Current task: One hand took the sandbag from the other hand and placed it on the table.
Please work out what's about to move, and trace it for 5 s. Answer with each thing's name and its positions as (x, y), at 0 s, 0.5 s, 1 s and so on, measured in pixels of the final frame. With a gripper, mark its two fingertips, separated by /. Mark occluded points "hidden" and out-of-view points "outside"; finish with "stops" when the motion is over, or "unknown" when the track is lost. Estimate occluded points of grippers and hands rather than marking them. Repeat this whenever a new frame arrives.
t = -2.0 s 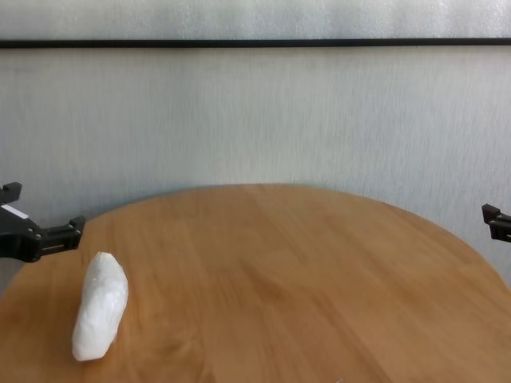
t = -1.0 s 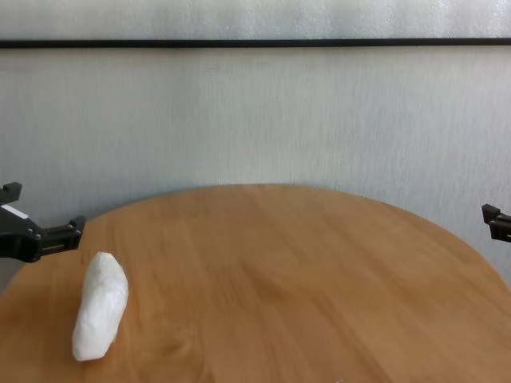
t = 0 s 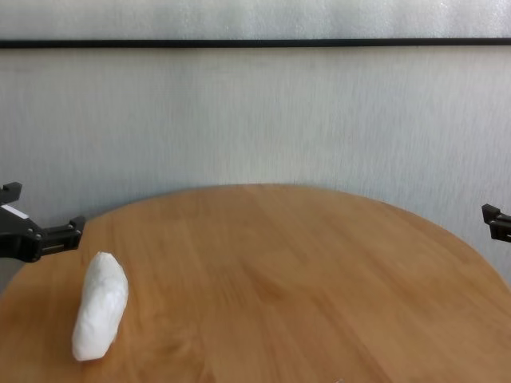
robot's left gripper: (23, 176)/(82, 207) (35, 182)/(92, 214) (49, 186)/(103, 217) (54, 191)/(108, 217) (55, 213)/(111, 231) (52, 235)/(111, 249) (58, 251)/(119, 260) (63, 268)/(127, 275) (70, 283)/(133, 292) (69, 291)/(132, 300) (70, 295)/(132, 304)

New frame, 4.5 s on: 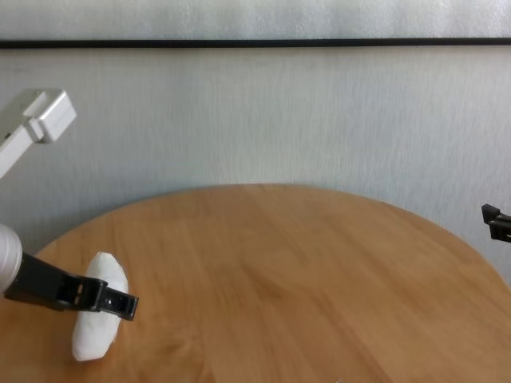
robot's left gripper: (69, 291)/(132, 300) (70, 295)/(132, 304) (69, 298)/(131, 305) (65, 298)/(126, 305) (66, 300)/(127, 306) (71, 302)/(131, 308) (72, 303)/(132, 310) (76, 304)/(128, 309) (84, 304)/(119, 308) (88, 304)/(114, 307) (90, 304)/(113, 307)

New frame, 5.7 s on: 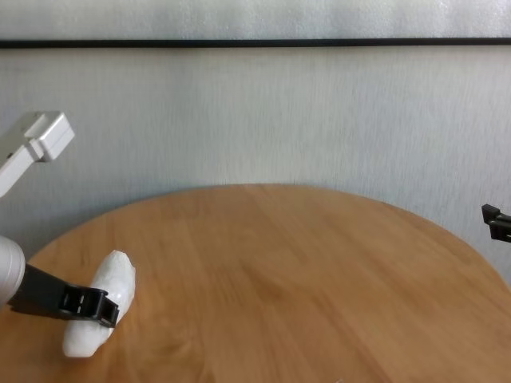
white sandbag: (101, 305) (101, 305) (101, 305) (115, 284) (127, 261) (136, 232) (151, 216) (166, 203) (176, 194) (180, 190) (181, 188)
robot's left gripper: (90, 304)/(112, 307) (90, 304)/(112, 307) (90, 304)/(112, 306) (99, 289)/(120, 291) (116, 257)/(136, 258) (126, 233)/(146, 233) (141, 216)/(161, 216) (157, 201)/(177, 202) (166, 193)/(185, 195) (168, 190)/(187, 192) (172, 187)/(190, 190)

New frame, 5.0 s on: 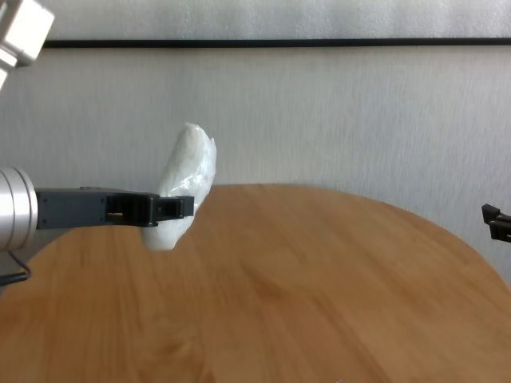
white sandbag: (181, 188) (191, 185) (201, 183) (225, 166) (250, 149) (271, 134) (280, 128) (288, 121) (303, 116) (312, 115) (319, 127)
robot's left gripper: (172, 187)/(190, 190) (180, 185)/(199, 189) (195, 179)/(214, 183) (218, 165)/(238, 168) (242, 148)/(261, 151) (260, 136)/(279, 138) (269, 130)/(288, 132) (277, 123)/(297, 125) (290, 119)/(309, 121) (300, 121)/(319, 124) (305, 132)/(324, 136)

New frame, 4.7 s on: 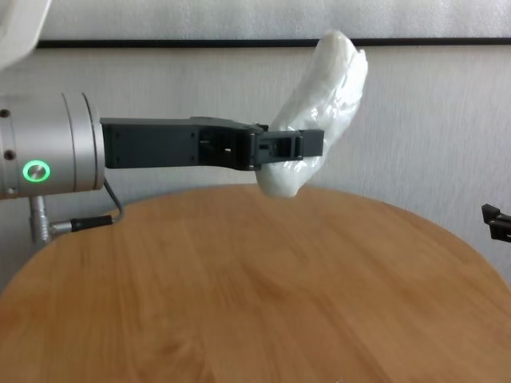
white sandbag: (315, 115) (320, 132) stops
robot's left gripper: (302, 125)/(321, 128) (305, 136)/(324, 141) stops
robot's right gripper: (479, 211)/outside (479, 211)/outside (479, 211)/outside (479, 211)/outside (479, 211)/outside (479, 211)/outside (479, 211)/outside (476, 210)/outside (471, 204)/outside (469, 191)/outside (467, 185)/outside

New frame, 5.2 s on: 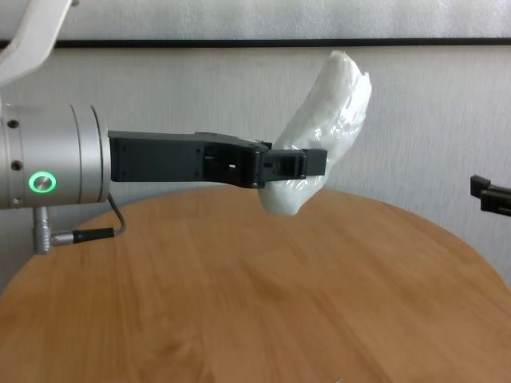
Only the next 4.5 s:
robot's right gripper: (465, 182)/outside (459, 170)/outside (450, 162)/(505, 148) (446, 151)/(495, 151) (449, 126)/(489, 143) (443, 119)/(480, 140) (436, 105)/(468, 136) (427, 86)/(453, 129) (415, 65)/(435, 118) (397, 53)/(414, 111)

